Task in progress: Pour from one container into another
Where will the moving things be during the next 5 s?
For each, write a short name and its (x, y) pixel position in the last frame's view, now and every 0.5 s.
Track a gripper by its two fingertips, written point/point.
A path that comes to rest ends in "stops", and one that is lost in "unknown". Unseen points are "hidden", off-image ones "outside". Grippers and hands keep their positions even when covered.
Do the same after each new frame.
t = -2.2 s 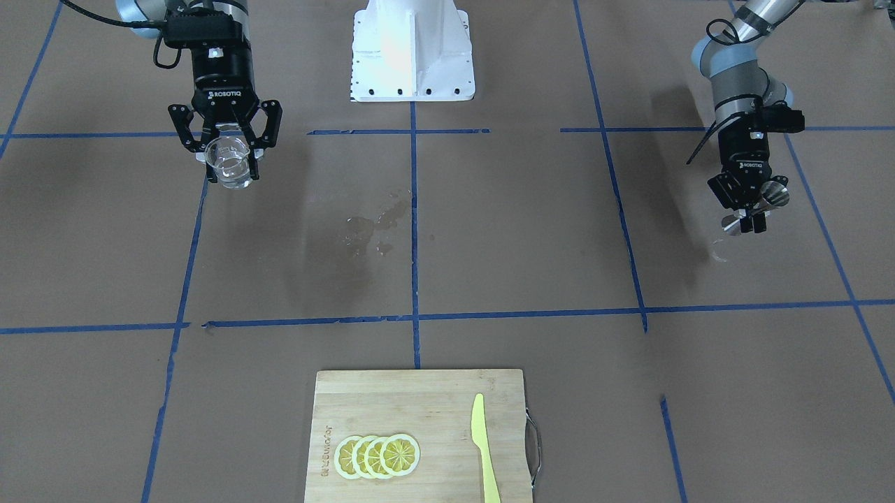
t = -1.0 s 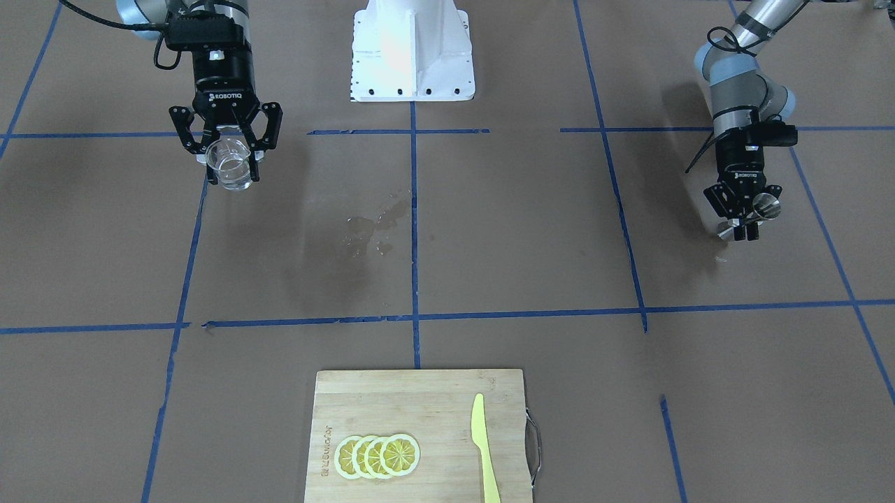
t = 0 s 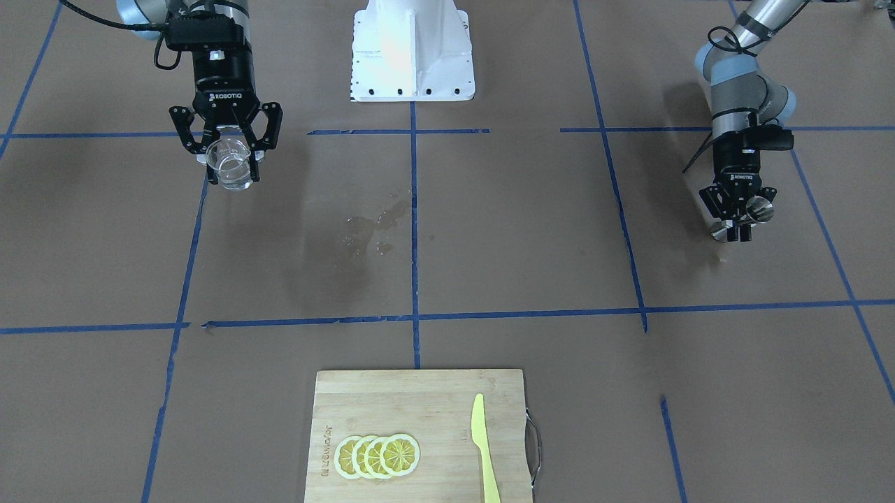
clear glass cup: (229, 162) (229, 162) (229, 162) (229, 162) (229, 162) (229, 162) (223, 173) (211, 192) (190, 218) (192, 220) (198, 220)
robot's left gripper: (744, 242)/(734, 242) (748, 241)/(728, 241) (761, 235)/(716, 234) (765, 225)/(722, 222) (768, 203)/(727, 195) (806, 173)/(763, 164) (834, 163)/(791, 155) (852, 190)/(806, 183) outside/(843, 229) outside/(873, 252) outside/(874, 254)
robot's right gripper: (251, 183)/(214, 186) (251, 183)/(214, 186) (252, 183)/(215, 186) (252, 182)/(215, 185) (253, 182)/(216, 185) (252, 182)/(215, 185) (248, 191)/(211, 193) (231, 213)/(194, 215) (210, 237)/(173, 238) (203, 273)/(168, 276) (211, 261)/(179, 263)

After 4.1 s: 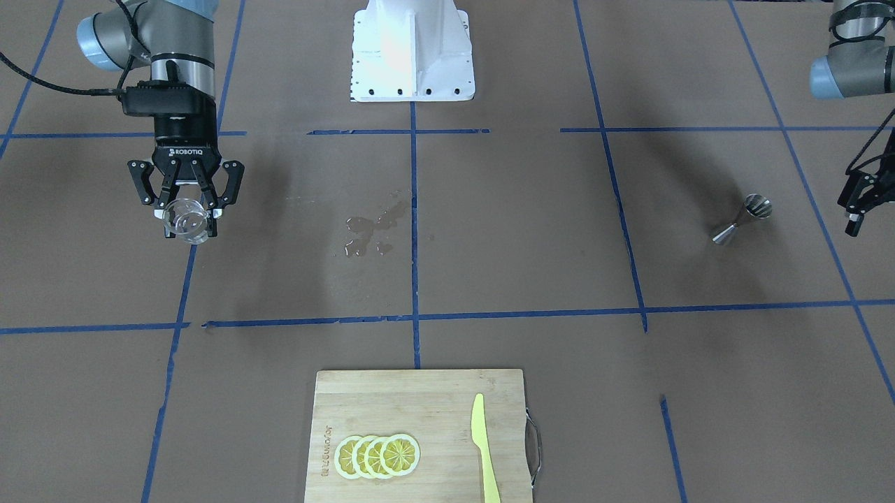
clear glass cup: (187, 221) (193, 220) (198, 220) (203, 219) stops
robot's left gripper: outside/(851, 235) outside/(873, 253) stops
robot's right gripper: (208, 242)/(171, 242) (202, 276)/(167, 278) (213, 258)/(181, 260) (222, 237)/(192, 238) (223, 236)/(195, 239) (224, 234)/(196, 237) (224, 234)/(197, 236) (232, 227)/(191, 230) (242, 215)/(191, 220) (235, 196)/(185, 203) (195, 168)/(142, 178)

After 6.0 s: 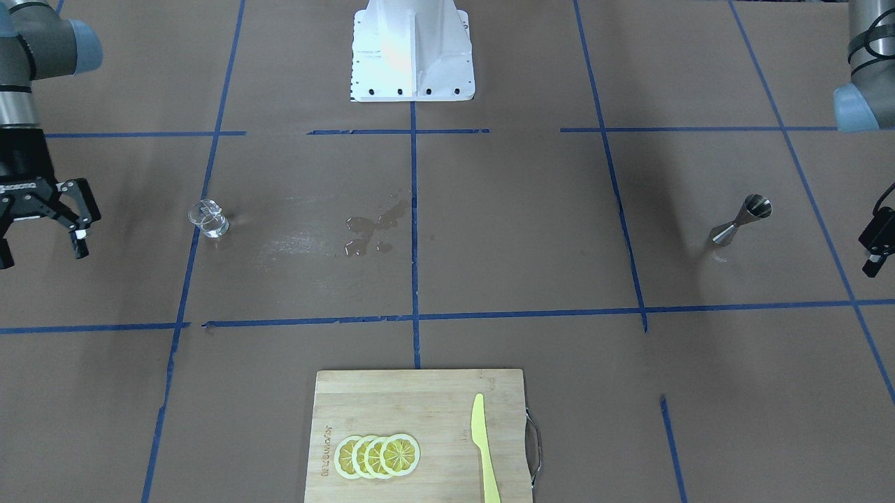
robot's left gripper: outside/(869, 274) outside outside outside outside outside outside stops
robot's right gripper: (77, 262)/(6, 272) outside outside outside outside outside outside outside outside outside outside

